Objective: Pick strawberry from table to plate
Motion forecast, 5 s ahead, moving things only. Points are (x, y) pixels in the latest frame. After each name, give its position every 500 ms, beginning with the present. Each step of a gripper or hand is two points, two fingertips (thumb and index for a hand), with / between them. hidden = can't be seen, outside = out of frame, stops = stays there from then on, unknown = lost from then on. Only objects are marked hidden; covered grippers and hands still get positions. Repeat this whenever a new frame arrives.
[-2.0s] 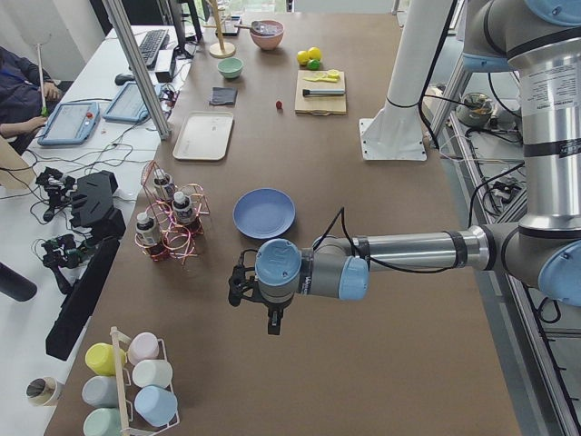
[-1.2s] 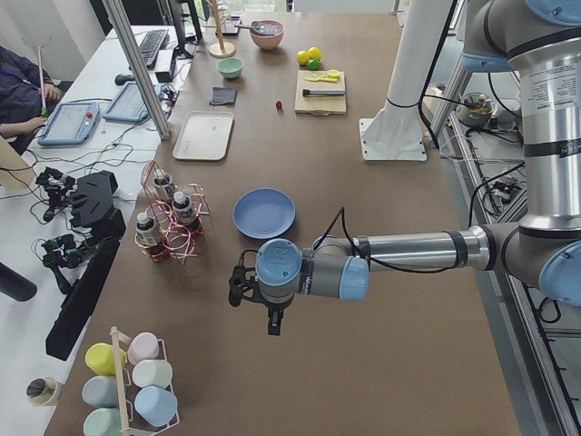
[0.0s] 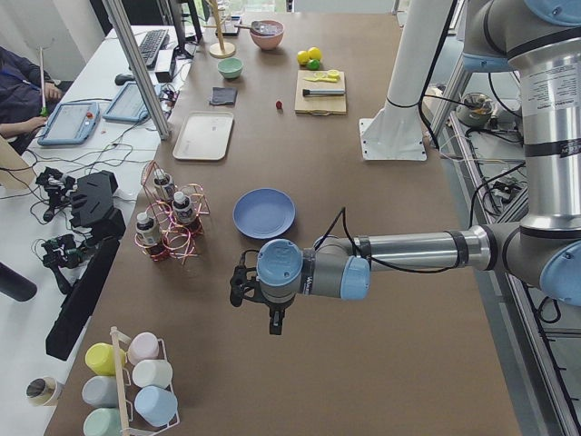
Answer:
blue plate: (264, 213) (264, 213) (264, 213) (264, 213) (264, 213) (264, 213) (264, 213) (264, 213) (264, 207) (263, 190) (262, 173)
hand on the left: (44, 117)/(47, 121) (44, 117)/(47, 121) (44, 117)/(47, 121) (44, 117)/(47, 121) (44, 117)/(47, 121) (44, 117)/(48, 121) (44, 117)/(48, 121) (43, 118)/(47, 121) (40, 113)/(44, 116) (33, 99)/(39, 104) (27, 86)/(34, 92)
hand on the right: (45, 90)/(50, 98) (45, 90)/(50, 98) (45, 90)/(50, 98) (45, 90)/(50, 98) (45, 90)/(50, 98) (45, 90)/(50, 98) (44, 89)/(49, 98) (40, 87)/(47, 97) (36, 88)/(43, 99) (31, 94)/(39, 105) (26, 99)/(34, 110)
robot's left gripper: (276, 325)/(280, 291) (274, 323)/(279, 289) (266, 324)/(272, 290) (238, 299)/(248, 267) (219, 267)/(232, 238) (235, 252)/(243, 225) (247, 249)/(253, 225) (252, 246)/(257, 225) (255, 243)/(259, 229) (256, 232)/(256, 231) (252, 210)/(252, 209)
robot's right gripper: (288, 8)/(285, 1) (288, 8)/(286, 1) (288, 8)/(286, 1) (284, 5)/outside (280, 3)/outside (277, 11)/(274, 5) (271, 34)/(270, 26) (271, 47)/(271, 38) stops

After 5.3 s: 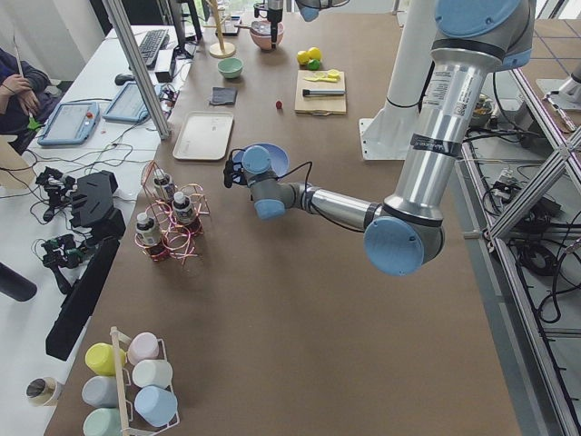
blue plate: (261, 163) (266, 152) (271, 140) (273, 135) stops
robot's left gripper: (255, 191)/(256, 190) (265, 166)/(265, 165) (271, 154)/(271, 153) (273, 153)/(273, 152) (266, 161)/(266, 144) (260, 169)/(261, 148) stops
robot's right gripper: (271, 47)/(270, 38) (270, 47)/(270, 38) (269, 46)/(269, 38) (268, 48)/(267, 39) (266, 58)/(267, 49) (274, 86)/(275, 76) (277, 99)/(278, 89) (278, 105)/(279, 96) (277, 107)/(278, 99) (277, 107)/(278, 101) (273, 107)/(274, 103)

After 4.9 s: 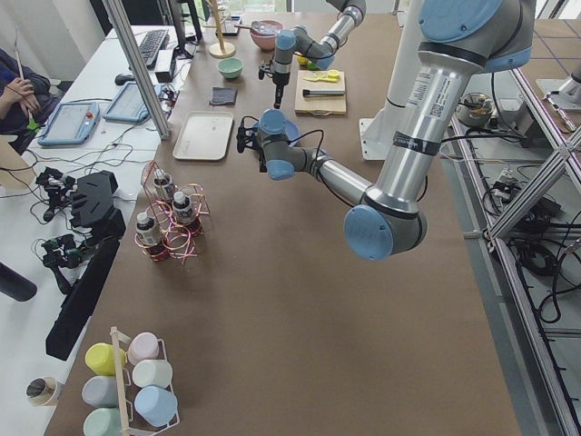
red strawberry: (278, 106) (274, 110) (274, 119) (276, 131) (275, 136) stops
robot's left gripper: (261, 169)/(263, 148) (260, 179)/(262, 158) (245, 207)/(249, 184) (224, 243)/(234, 220) (222, 257)/(234, 232) (224, 258)/(235, 232) (224, 259)/(235, 233) (217, 281)/(228, 253) (217, 307)/(230, 276) (219, 308)/(232, 276) (222, 310)/(234, 279)
robot's right gripper: (275, 107)/(275, 103) (271, 109)/(272, 105) (272, 121)/(274, 117) (274, 132)/(276, 128) (274, 137)/(276, 133) (273, 139)/(275, 135) (266, 136)/(270, 127) (254, 119)/(258, 109) (248, 83)/(250, 73) (247, 35)/(247, 27) (265, 7)/outside

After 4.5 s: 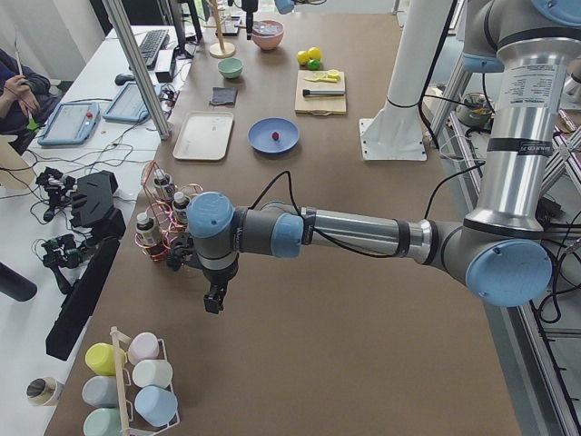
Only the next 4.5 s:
robot's left gripper: (219, 308)/(231, 276) (222, 310)/(234, 278) (224, 312)/(236, 280) (233, 323)/(243, 290) (236, 326)/(245, 293) stops
robot's right gripper: (247, 37)/(247, 29) (263, 8)/outside outside stops

